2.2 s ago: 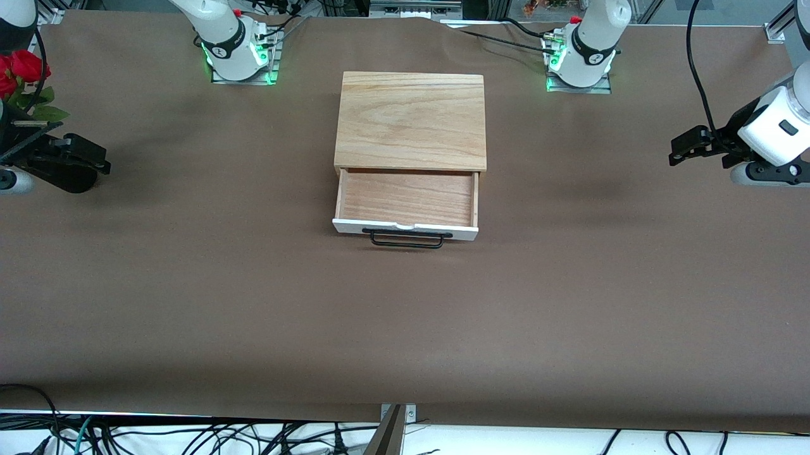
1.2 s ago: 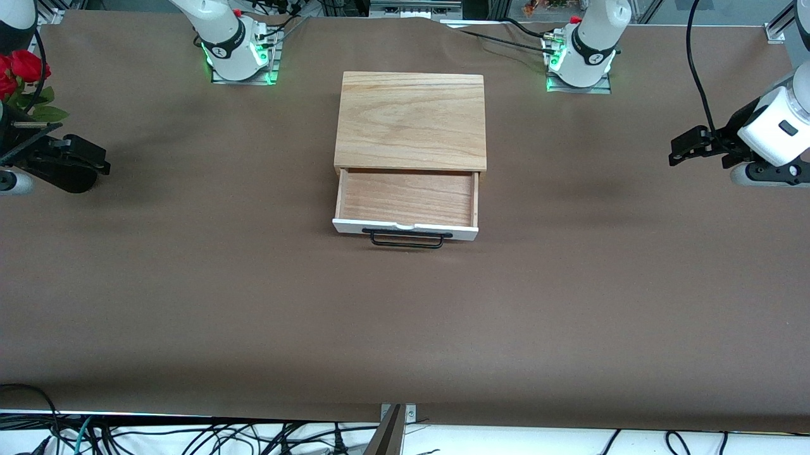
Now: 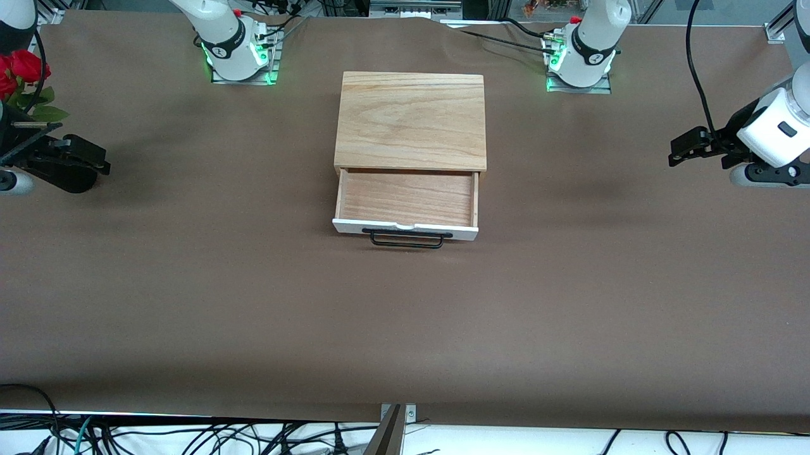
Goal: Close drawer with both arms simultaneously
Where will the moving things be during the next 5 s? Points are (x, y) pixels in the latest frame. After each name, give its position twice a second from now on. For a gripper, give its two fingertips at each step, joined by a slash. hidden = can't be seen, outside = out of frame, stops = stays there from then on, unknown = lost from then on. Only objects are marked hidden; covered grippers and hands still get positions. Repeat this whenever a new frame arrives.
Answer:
robot's left gripper: (671, 161)/(720, 163) (672, 162)/(721, 163) (672, 162)/(721, 163) (672, 162)/(721, 164) (642, 176)/(684, 182) (573, 208)/(609, 216) (498, 230)/(530, 238) (451, 247)/(482, 253) (435, 238)/(466, 244) (435, 232)/(466, 239) (436, 220)/(466, 227)
robot's right gripper: (55, 171)/(107, 171) (55, 171)/(107, 171) (55, 171)/(106, 171) (71, 182)/(120, 180) (127, 212)/(170, 207) (231, 247)/(269, 236) (282, 262)/(317, 252) (309, 256)/(344, 246) (328, 246)/(362, 235) (334, 241)/(367, 229) (336, 230)/(369, 218)

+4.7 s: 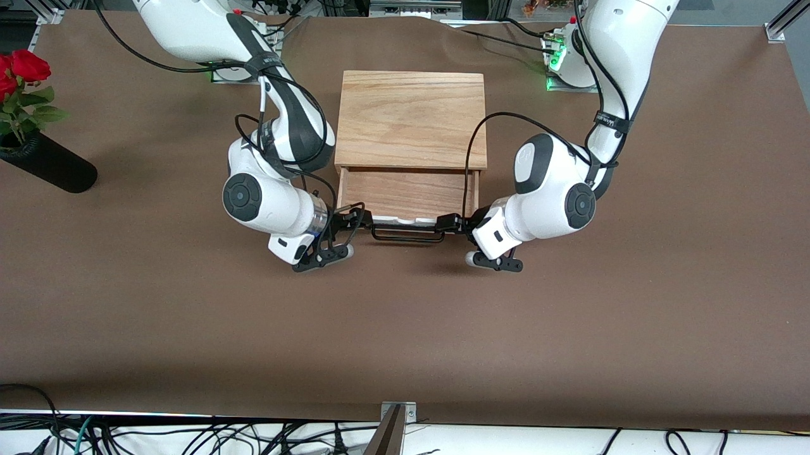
wooden drawer with white front and black handle: (408, 197) (409, 183) (410, 162) (410, 153) stops
robot's left gripper: (435, 229)/(466, 235) (436, 210)/(467, 217) (440, 196)/(470, 203) (448, 188)/(479, 195) (472, 201)/(503, 208) (538, 199)/(572, 207) (604, 168)/(647, 176) (661, 159)/(710, 162) (669, 158)/(719, 160) (675, 159)/(726, 160) (676, 159)/(726, 160)
robot's right gripper: (335, 237)/(368, 226) (338, 221)/(370, 209) (347, 197)/(378, 185) (346, 186)/(377, 174) (346, 187)/(377, 174) (339, 207)/(371, 194) (287, 249)/(321, 226) (225, 263)/(262, 243) (104, 246)/(149, 233) (25, 223)/(82, 212) outside/(62, 192)

